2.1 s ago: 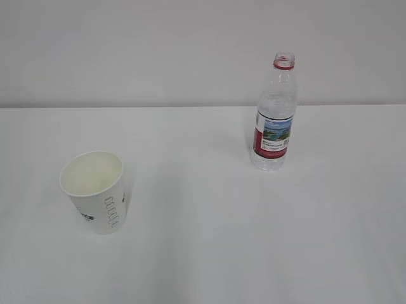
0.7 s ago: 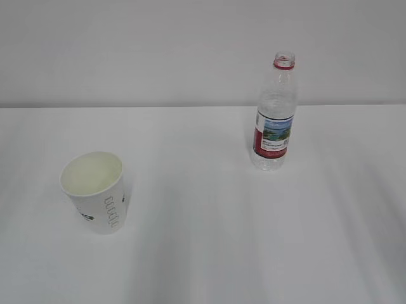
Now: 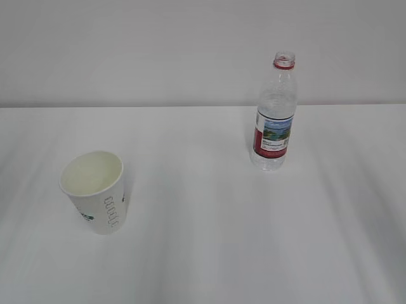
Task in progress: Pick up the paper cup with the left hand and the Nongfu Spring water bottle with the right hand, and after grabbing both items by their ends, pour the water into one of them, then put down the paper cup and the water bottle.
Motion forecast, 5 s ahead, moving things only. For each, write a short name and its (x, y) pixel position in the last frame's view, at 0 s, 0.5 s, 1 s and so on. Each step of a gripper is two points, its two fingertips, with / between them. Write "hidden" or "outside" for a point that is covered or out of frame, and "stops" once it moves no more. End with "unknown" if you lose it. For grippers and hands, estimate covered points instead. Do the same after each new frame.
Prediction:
robot's left gripper: outside outside outside/(21, 194) outside/(26, 195) (30, 201)/(56, 218) (41, 224)/(65, 241) (33, 221)/(65, 241) stops
robot's right gripper: outside (385, 140)/outside (369, 190)/(405, 178) (357, 200)/(392, 185) (354, 202)/(389, 185) (342, 212)/(374, 191) (332, 216)/(369, 190) (316, 204)/(350, 183) (302, 184)/(332, 166) (289, 167)/(317, 150) (277, 163)/(303, 148)

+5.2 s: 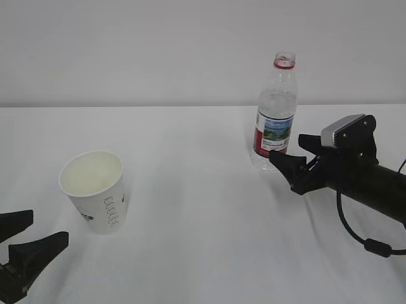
clear water bottle with red label: (275, 115) (275, 115) (275, 115) (276, 115) (275, 115) (272, 114) (271, 115) (275, 108) (289, 94) (305, 79) (319, 76)
robot's right gripper: (274, 160)/(298, 145) (274, 157)/(297, 143) (272, 154)/(297, 137) (267, 151)/(292, 135) (257, 144)/(280, 127) (247, 145)/(268, 129) (248, 143)/(265, 131) (253, 137)/(270, 124) (255, 111)/(273, 97) (270, 110)/(291, 94) (290, 117)/(314, 98)

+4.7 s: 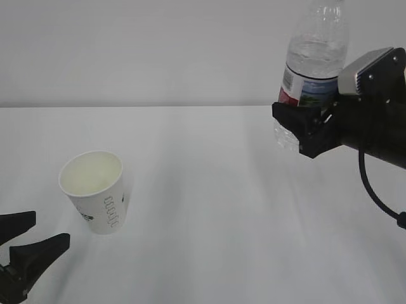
white paper cup: (97, 191) (97, 191) (97, 191) (97, 191) (97, 191) (97, 191) (97, 191) (97, 190) (98, 188) (105, 185) (113, 182)
clear water bottle with red label: (311, 73) (324, 79) (338, 84) stops
robot's left gripper: (39, 222)/(67, 241) (43, 225)/(69, 245) (39, 222)/(71, 245) (41, 211)/(73, 231) (55, 201)/(86, 220) (61, 208)/(90, 228) (68, 194)/(96, 215) (72, 201)/(99, 222) (76, 188)/(103, 209) (92, 203)/(116, 225) (114, 192)/(138, 214)
robot's right gripper: (278, 113)/(301, 96) (296, 123)/(320, 104) (297, 128)/(321, 110) stops

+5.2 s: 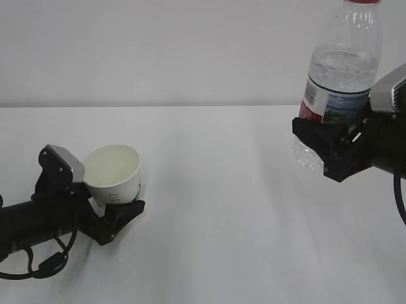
white paper cup: (115, 181) (114, 181) (102, 179) (99, 179) (121, 201) (149, 227) (177, 229) (199, 198) (202, 192) stops
robot's left gripper: (119, 185)/(143, 206) (121, 186)/(141, 202) (112, 186)/(132, 203) (113, 180)/(132, 202) (128, 197)/(142, 227) (166, 228)/(176, 269) (202, 229)/(213, 273) (216, 199)/(229, 237) (215, 197)/(228, 235) (217, 196)/(230, 234) (218, 195)/(231, 233)

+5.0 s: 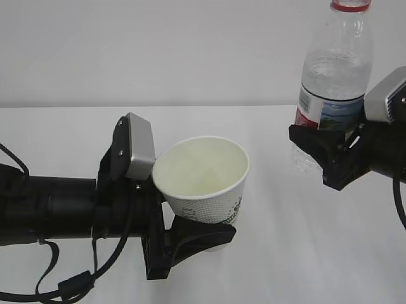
white paper cup: (202, 190) (202, 189) (202, 189) (203, 191) (204, 190) (210, 187) (216, 183) (219, 185) (222, 188) stops
clear water bottle with red label: (332, 89) (321, 81) (307, 74) (300, 74) (294, 69) (290, 68) (286, 68) (284, 72) (283, 78) stops
robot's left gripper: (218, 195)/(231, 233) (219, 194)/(232, 232) (219, 194)/(232, 232) (219, 197)/(232, 236) (219, 191)/(232, 230) (226, 188)/(239, 227) (228, 187)/(241, 226) (237, 199)/(249, 242) (236, 195)/(249, 237) stops
robot's right gripper: (295, 136)/(318, 115) (291, 129)/(311, 103) (284, 123)/(301, 93) (282, 123)/(296, 90) (284, 115)/(295, 79) (283, 98)/(292, 60) (287, 100)/(293, 61) (287, 99)/(292, 60) (289, 99)/(291, 60) (290, 95)/(291, 56) (290, 89)/(291, 50)

